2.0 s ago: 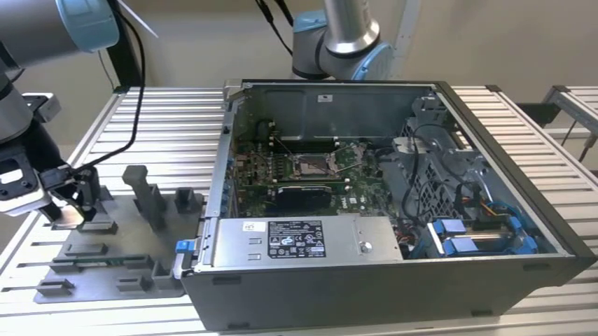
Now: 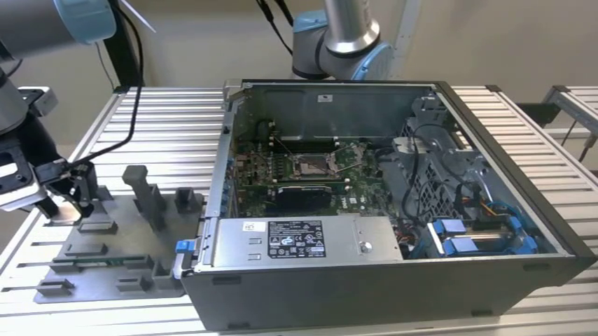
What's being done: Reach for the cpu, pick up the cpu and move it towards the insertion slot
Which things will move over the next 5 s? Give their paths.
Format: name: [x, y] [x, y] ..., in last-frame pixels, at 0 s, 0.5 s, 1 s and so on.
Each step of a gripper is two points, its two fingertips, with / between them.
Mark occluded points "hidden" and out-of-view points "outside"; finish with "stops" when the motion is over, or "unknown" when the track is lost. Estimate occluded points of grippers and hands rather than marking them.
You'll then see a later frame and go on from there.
silver square CPU chip: [64, 214] [64, 213] [64, 212] [63, 211] [61, 209] [59, 206] [58, 205] [57, 204] [56, 203] stops
gripper: [69, 212]/[69, 212] [69, 212]/[69, 212] [68, 211]/[68, 211] [67, 209]/[67, 209] [65, 207]/[65, 207] [64, 204]/[64, 204] [61, 201]/[61, 201] stops

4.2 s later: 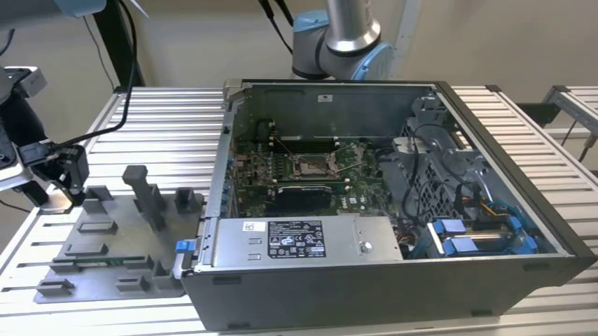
silver square CPU chip: [56, 203] [55, 201] [53, 199] [51, 197] [48, 194] [45, 190] [41, 187] [38, 183] [35, 179] [32, 175] [28, 170]
gripper: [61, 200]/[61, 200] [60, 200]/[60, 200] [59, 198]/[59, 198] [57, 195]/[57, 195] [54, 192]/[54, 192] [52, 189]/[52, 189] [49, 185]/[49, 185] [47, 182]/[47, 182] [44, 177]/[44, 177] [41, 174]/[41, 174] [38, 170]/[38, 170]

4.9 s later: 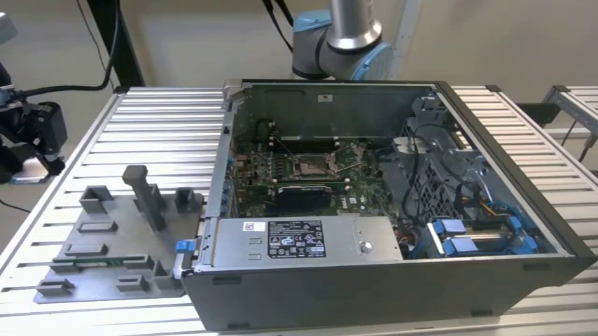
silver square CPU chip: [29, 172] [24, 166] [19, 159] [15, 154] [11, 149] [9, 147] [7, 145] [6, 143] [4, 140] [8, 140] [15, 140]
gripper: [39, 171]/[39, 171] [35, 165]/[35, 165] [27, 155]/[27, 155] [26, 153]/[26, 153] [22, 149]/[22, 149] [18, 143]/[18, 143] [16, 140]/[16, 140] [16, 140]/[16, 140] [16, 139]/[16, 139] [18, 139]/[18, 139] [27, 139]/[27, 139]

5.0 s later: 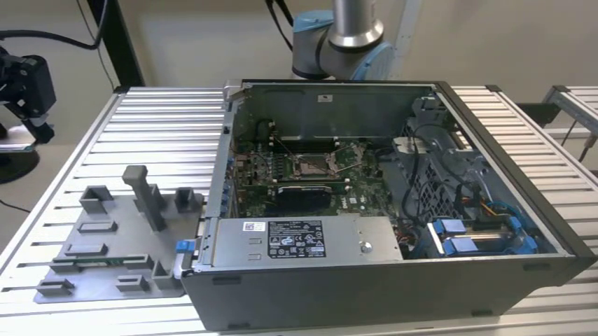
silver square CPU chip: [15, 140] [24, 139] [32, 139] [40, 139] [48, 139] [56, 138] [63, 138] [67, 138] [72, 138] [77, 137] [83, 137]
gripper: [27, 139]/[27, 139] [37, 139]/[37, 139] [45, 139]/[45, 139] [53, 139]/[53, 139] [61, 139]/[61, 139] [68, 138]/[68, 138] [73, 138]/[73, 138] [77, 138]/[77, 138] [80, 138]/[80, 138] [86, 138]/[86, 138] [93, 138]/[93, 138]

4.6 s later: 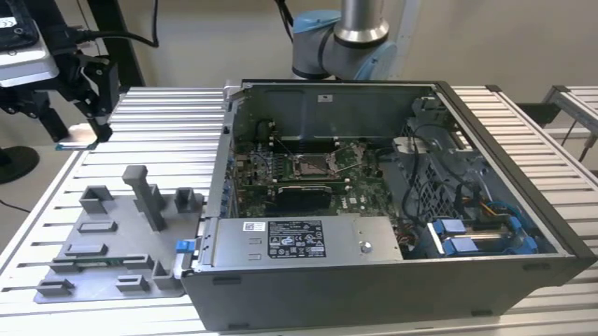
silver square CPU chip: [78, 137] [84, 137] [91, 137] [97, 137] [104, 136] [110, 136] [116, 136] [121, 135] [127, 135] [132, 135] [138, 135]
gripper: [87, 138]/[87, 138] [94, 138]/[94, 138] [100, 138]/[100, 138] [106, 138]/[106, 138] [112, 137]/[112, 137] [117, 137]/[117, 137] [123, 137]/[123, 137] [129, 137]/[129, 137] [134, 137]/[134, 137] [139, 137]/[139, 137] [143, 137]/[143, 137]

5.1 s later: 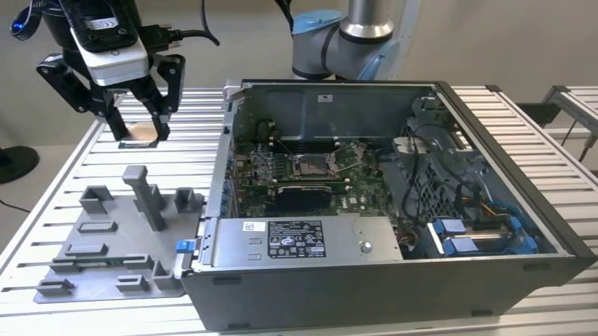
silver square CPU chip: [139, 135] [145, 135] [151, 135] [157, 135] [163, 134] [172, 134] [178, 134] [185, 133] [193, 133] [202, 133] [208, 133]
gripper: [144, 137]/[144, 137] [149, 137]/[149, 137] [155, 136]/[155, 136] [162, 136]/[162, 136] [169, 136]/[169, 136] [176, 136]/[176, 136] [183, 136]/[183, 136] [190, 136]/[190, 136] [197, 136]/[197, 136] [204, 135]/[204, 135] [211, 135]/[211, 135]

